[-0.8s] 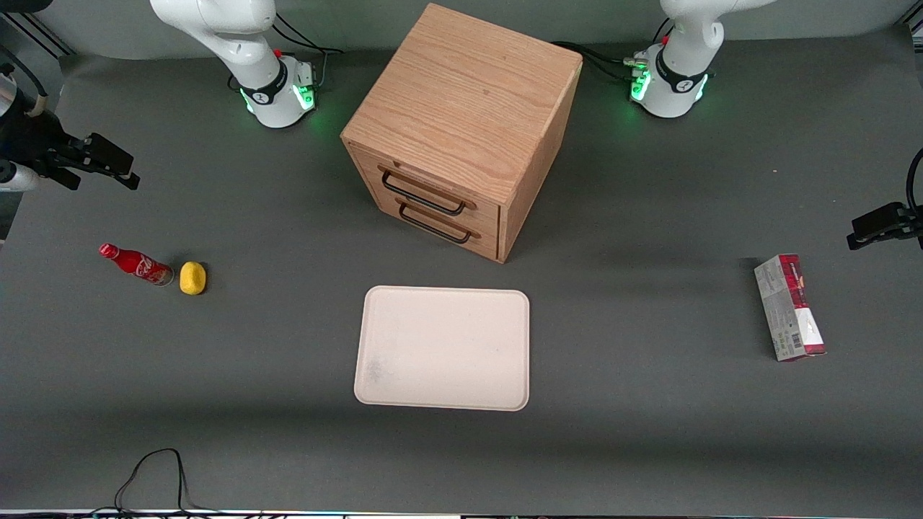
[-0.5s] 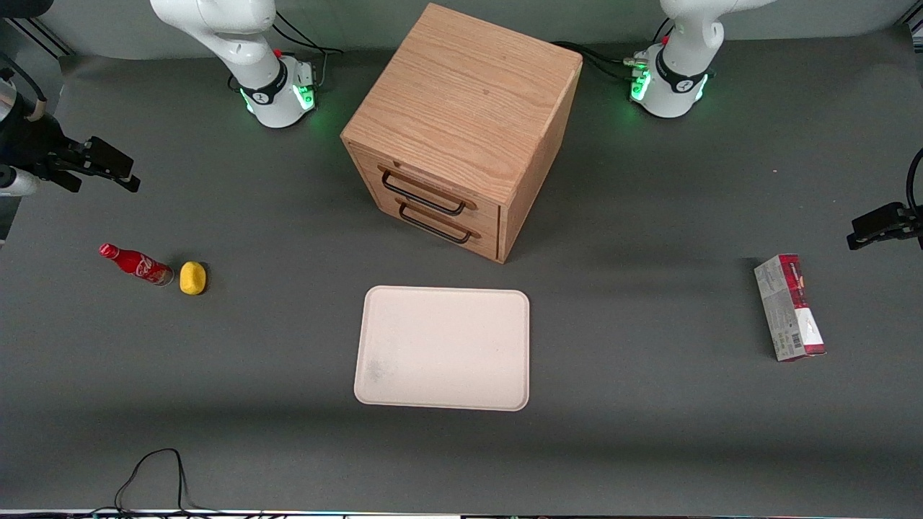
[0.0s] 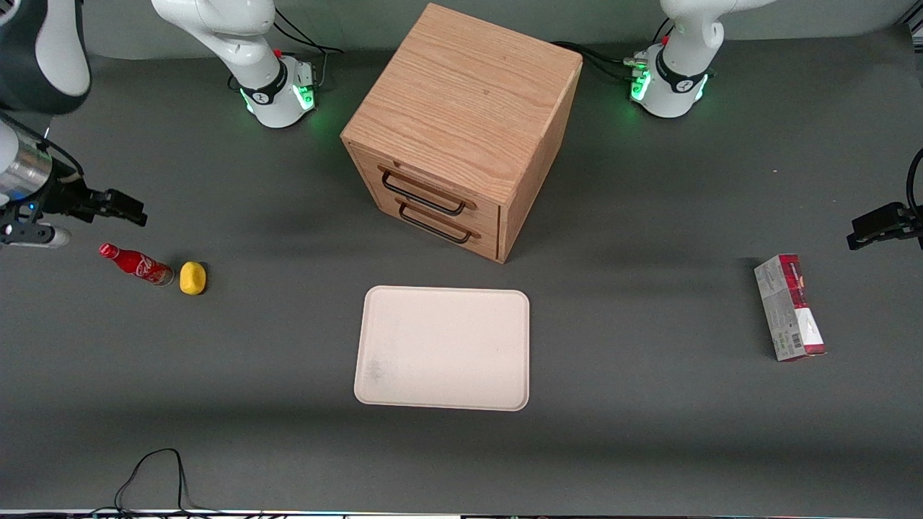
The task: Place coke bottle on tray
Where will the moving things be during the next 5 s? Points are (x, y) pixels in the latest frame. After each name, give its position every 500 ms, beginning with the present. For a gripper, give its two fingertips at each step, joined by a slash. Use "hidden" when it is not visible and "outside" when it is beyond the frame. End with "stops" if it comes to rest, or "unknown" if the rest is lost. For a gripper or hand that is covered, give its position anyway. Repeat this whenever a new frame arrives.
red coke bottle: (140, 265) (140, 265) (140, 265) (140, 265) (140, 265) (106, 259) (143, 254) (216, 267) (333, 339) (366, 366) (374, 374)
gripper: (95, 219)/(144, 222) (83, 248)/(126, 250) (94, 255)/(135, 257) (104, 255)/(136, 257) (114, 257)/(129, 258) (84, 255)/(101, 255) (50, 221)/(72, 222) (182, 249)/(204, 250) (315, 329)/(334, 330) (345, 360)/(362, 361) (344, 370)/(372, 371)

